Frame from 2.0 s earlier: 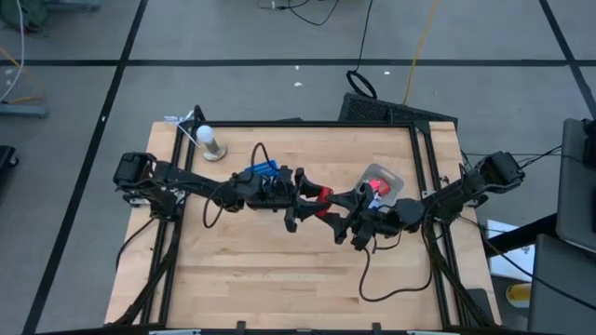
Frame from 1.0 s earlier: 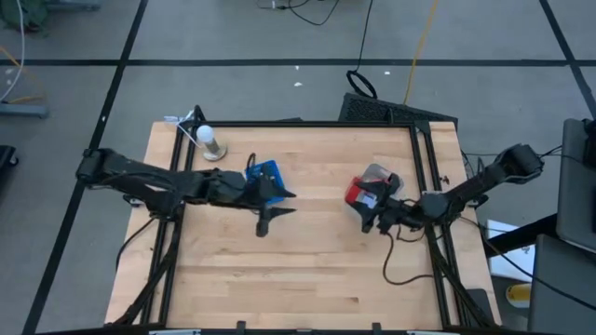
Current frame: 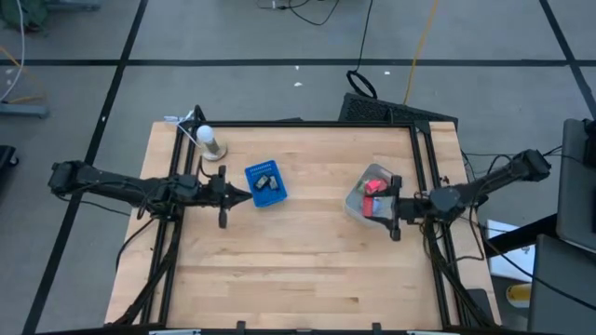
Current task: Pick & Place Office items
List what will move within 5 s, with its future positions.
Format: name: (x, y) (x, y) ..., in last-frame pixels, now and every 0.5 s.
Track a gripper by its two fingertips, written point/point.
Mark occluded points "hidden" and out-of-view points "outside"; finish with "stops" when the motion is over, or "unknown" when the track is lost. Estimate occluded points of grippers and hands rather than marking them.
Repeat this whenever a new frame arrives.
small red box: (368, 207) (377, 200) (383, 191) (386, 188) (378, 178) (374, 186) (373, 193) (376, 198) (379, 202) stops
robot's right gripper: (364, 213)/(365, 195) (377, 206)/(375, 189) (382, 198)/(381, 181) (387, 195)/(386, 178) (375, 182)/(379, 167) (367, 192)/(373, 180) (368, 199)/(374, 186) (363, 199)/(370, 184) (359, 189)/(364, 173) (363, 182)/(363, 173) (371, 186)/(371, 185)

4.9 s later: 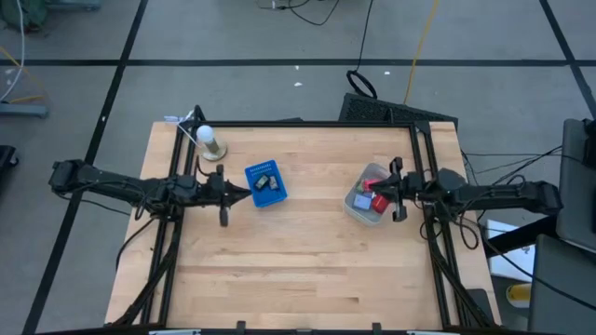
robot's left gripper: (252, 192)/(252, 194) (251, 193)/(251, 194) (249, 196)/(249, 198) (242, 191)/(242, 193) (230, 192)/(230, 192) (225, 186)/(225, 186) (231, 190)/(231, 190) stops
robot's right gripper: (369, 183)/(369, 182) (374, 189)/(374, 189) (369, 191)/(369, 191) (369, 186)/(369, 186) (373, 194)/(373, 194) (372, 184)/(372, 184) (372, 183)/(372, 183) (372, 185)/(372, 185) (372, 191)/(372, 191) stops

